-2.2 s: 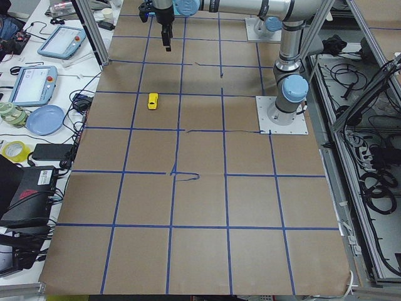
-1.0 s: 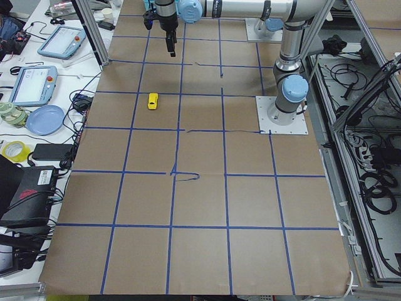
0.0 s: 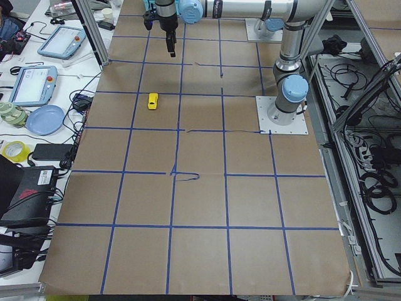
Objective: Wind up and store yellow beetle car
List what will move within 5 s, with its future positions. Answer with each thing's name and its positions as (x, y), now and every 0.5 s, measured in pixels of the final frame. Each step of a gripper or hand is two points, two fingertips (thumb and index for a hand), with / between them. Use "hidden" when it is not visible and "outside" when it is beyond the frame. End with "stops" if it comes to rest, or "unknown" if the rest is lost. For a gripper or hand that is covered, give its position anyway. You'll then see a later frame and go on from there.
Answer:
yellow beetle toy car: (153, 101) (153, 101) (153, 101) (153, 101) (153, 101) (153, 101) (153, 101) (153, 101) (153, 101) (154, 97) (154, 91)
person's hand: outside outside outside (5, 21)/(3, 26) (11, 22)/(9, 27) (13, 23)/(11, 28) (16, 24)/(17, 29) (20, 25)/(24, 26) (22, 23)/(27, 23) stops
robot's left gripper: (174, 57)/(174, 44) (172, 58)/(173, 45) (167, 60)/(167, 48) (160, 66)/(153, 54) (159, 77)/(144, 69) (160, 90)/(144, 87) (161, 97)/(145, 97) (163, 100)/(147, 100) (161, 101)/(149, 101) (156, 98)/(148, 98) (156, 86)/(149, 86)

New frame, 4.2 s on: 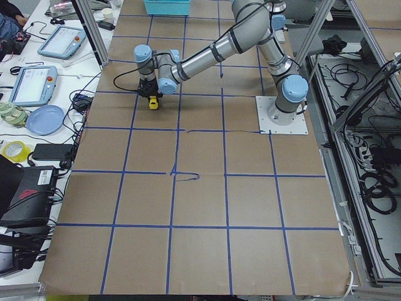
yellow beetle toy car: (154, 102) (154, 96) (154, 90) (154, 89) (153, 94) (153, 100) (153, 113) (152, 125) (154, 130) (156, 133) (158, 135)
robot's left gripper: (158, 101)/(150, 101) (156, 94)/(148, 94) (157, 85)/(150, 85) (158, 87)/(151, 87) (159, 93)/(151, 93) (158, 100)/(150, 99) (157, 112)/(149, 111) (157, 126)/(150, 125) (158, 138)/(150, 138) (159, 150)/(150, 149) (160, 150)/(143, 147)

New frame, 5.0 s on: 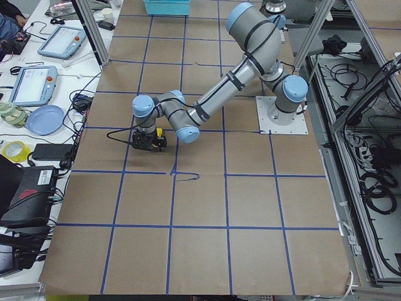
yellow beetle toy car: (158, 135) hidden hidden hidden (177, 21) hidden hidden hidden hidden hidden hidden
robot's left gripper: (160, 150)/(143, 147) (155, 144)/(138, 136) (151, 113)/(139, 101) (153, 80)/(146, 66) (158, 58)/(155, 45) (170, 53)/(171, 40) (175, 55)/(176, 43) (175, 57)/(177, 44) (174, 58)/(177, 46) stops
robot's right gripper: outside outside outside outside outside outside outside (183, 10)/(171, 10) (181, 16)/(169, 16) (183, 20)/(171, 19) (181, 20)/(175, 20)

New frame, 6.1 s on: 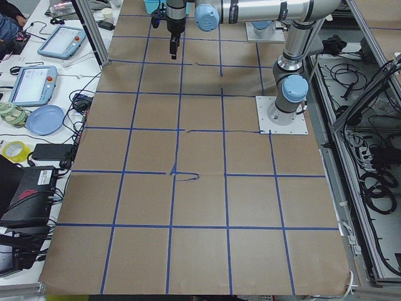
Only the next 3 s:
robot's right gripper: outside outside (173, 1)/(168, 1) outside outside (173, 0)/outside outside

